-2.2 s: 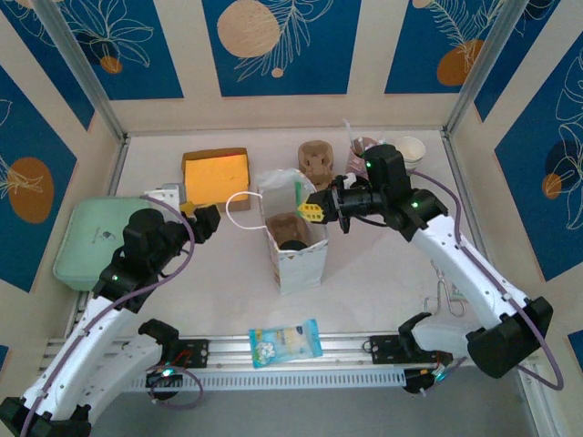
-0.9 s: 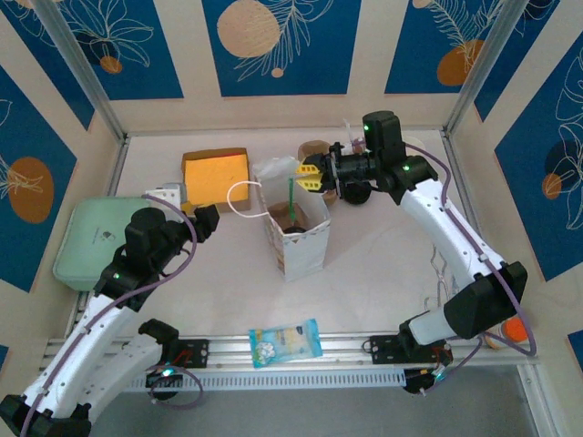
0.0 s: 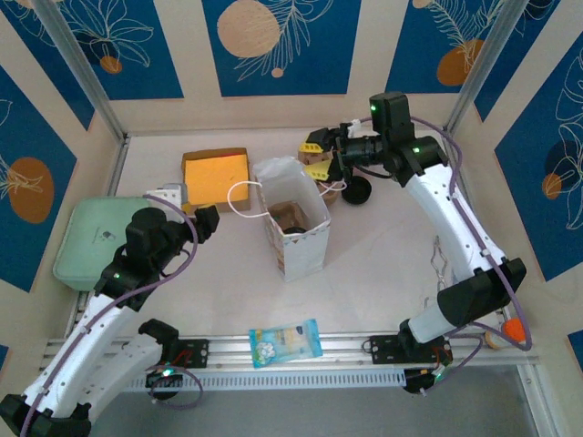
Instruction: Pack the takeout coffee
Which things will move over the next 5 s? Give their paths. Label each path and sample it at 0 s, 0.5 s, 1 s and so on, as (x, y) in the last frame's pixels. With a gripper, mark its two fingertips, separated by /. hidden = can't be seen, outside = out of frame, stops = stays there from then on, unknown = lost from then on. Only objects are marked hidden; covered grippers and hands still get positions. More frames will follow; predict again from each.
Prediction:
robot's left gripper: (189, 203)/(212, 204) (189, 203)/(213, 204) (187, 198)/(217, 198) (187, 191)/(221, 192) (208, 185)/(237, 183) (242, 181)/(263, 175) (255, 175)/(275, 169) (258, 174)/(278, 169) (227, 161)/(249, 155) (208, 166)/(231, 157) (206, 174)/(230, 163)
robot's right gripper: (300, 149)/(306, 168) (308, 144)/(328, 174) (325, 145)/(352, 168) (355, 156)/(384, 173) (357, 163)/(382, 179) (312, 203)/(339, 210) (291, 224)/(318, 226) (304, 222)/(333, 224) (333, 211)/(364, 214) (364, 207)/(394, 215) (363, 208)/(392, 221)

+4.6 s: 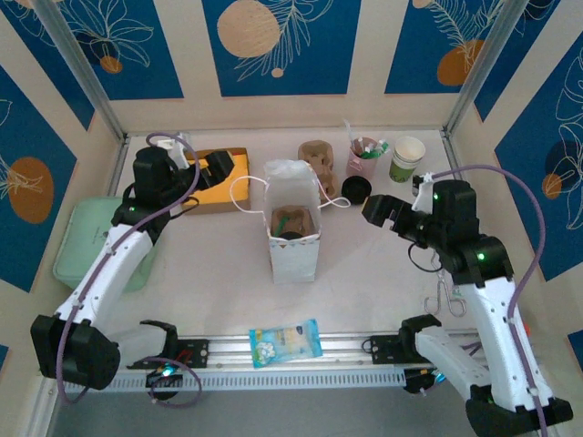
yellow napkin: (217, 179) (217, 179) (217, 179) (217, 179) (217, 179) (217, 179) (218, 176) (218, 175) (219, 174) (224, 170) (228, 169)
robot's left gripper: (207, 167)/(230, 157) (206, 172)/(230, 162) (216, 169)/(234, 163) (223, 169)/(239, 166) (228, 182)/(239, 182) (231, 184)/(233, 184) (228, 172)/(230, 173) (227, 172)/(230, 172) (228, 170)/(231, 170) (240, 166)/(243, 166) (233, 169)/(236, 168)
robot's right gripper: (367, 205)/(395, 216) (365, 209)/(394, 222) (368, 216)/(399, 229) stops

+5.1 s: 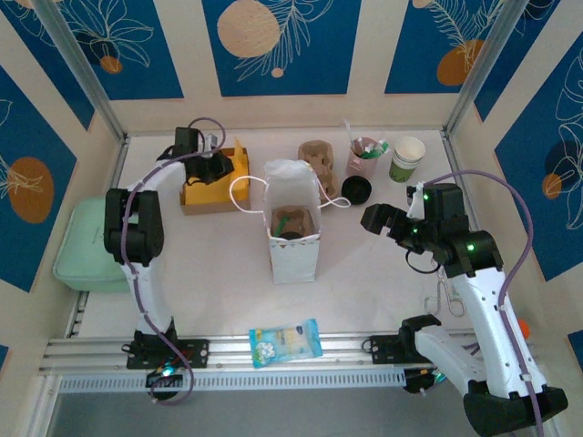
yellow napkin: (228, 169) (226, 170) (228, 170) (239, 173) (241, 173) (241, 173) (241, 173) (242, 173) (240, 172) (237, 171) (244, 176)
robot's left gripper: (231, 171)/(233, 169) (223, 169)/(225, 168) (216, 171)/(219, 169) (204, 170)/(217, 164) (233, 184)/(252, 190) (239, 188)/(257, 198) (246, 187)/(263, 198) (251, 188)/(256, 192) (251, 185)/(255, 188) (234, 180)/(239, 181) (226, 159)/(230, 159)
robot's right gripper: (367, 218)/(396, 231) (365, 218)/(394, 230) (364, 218)/(393, 230) (362, 217)/(390, 229) (361, 215)/(390, 226) (359, 212)/(388, 223) stops

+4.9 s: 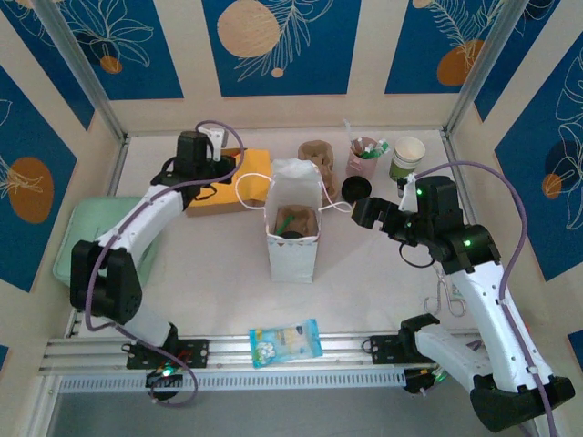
yellow napkin: (244, 176) (244, 176) (243, 177) (243, 178) (243, 178) (243, 177) (243, 171) (243, 165) (241, 156) (242, 143) (243, 133)
robot's left gripper: (227, 162)/(232, 162) (230, 163)/(246, 166) (252, 179)/(267, 186) (250, 178)/(263, 186) (256, 176)/(259, 179) (257, 176)/(257, 176) (253, 163)/(253, 164) (248, 159)/(248, 159) (241, 141)/(241, 141) (237, 129)/(238, 129) (237, 119)/(237, 119)

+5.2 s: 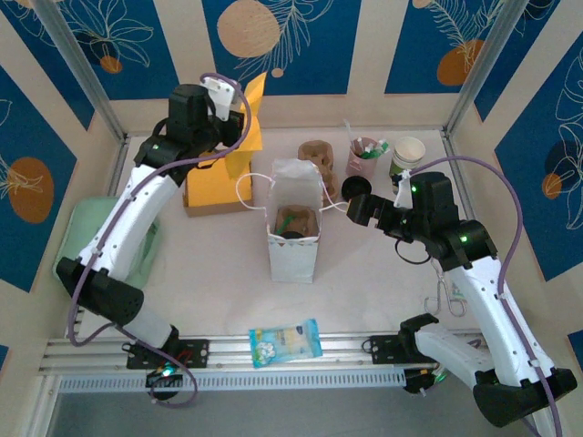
yellow napkin: (244, 129) (251, 119) (254, 114) (259, 113) (265, 117) (271, 123) (278, 134) (284, 144) (289, 151) (291, 156) (291, 162)
robot's left gripper: (239, 115)/(239, 115) (243, 106)/(243, 106) (246, 103)/(246, 103) (248, 102)/(248, 102) (252, 105)/(253, 105) (257, 111)/(257, 112) (267, 126)/(268, 126) (274, 135)/(274, 135) (280, 143)/(280, 143) (283, 147)/(283, 147) (285, 153)/(285, 154)
robot's right gripper: (351, 208)/(380, 218) (351, 208)/(380, 218) (352, 209)/(381, 218) (352, 209)/(381, 218) (353, 209)/(381, 219) (352, 209)/(380, 219) (351, 209)/(379, 219) (351, 197)/(380, 206) (335, 141)/(362, 147) (295, 109)/(324, 113) (282, 112)/(300, 114)

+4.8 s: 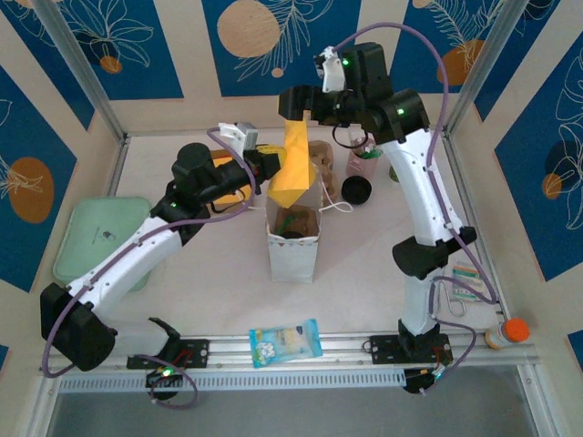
yellow napkin: (291, 160) (290, 164) (288, 169) (287, 178) (290, 184) (297, 185) (302, 189) (304, 189) (294, 190) (290, 192) (292, 198)
robot's left gripper: (285, 151)/(285, 152) (285, 157)/(285, 158) (284, 164)/(285, 164) (283, 173)/(283, 174) (284, 184)/(285, 186) (277, 185)/(283, 190) (271, 187)/(277, 192) (268, 188)/(274, 193) (267, 190)/(273, 194) stops
robot's right gripper: (281, 106)/(309, 109) (282, 117)/(287, 117) (271, 136)/(272, 135) (281, 147)/(282, 147) (287, 156)/(288, 155) (290, 156)/(291, 155) (292, 156)/(293, 155) (286, 152)/(287, 151) (280, 148)/(281, 148) (280, 154)/(280, 153) (282, 160)/(283, 159)

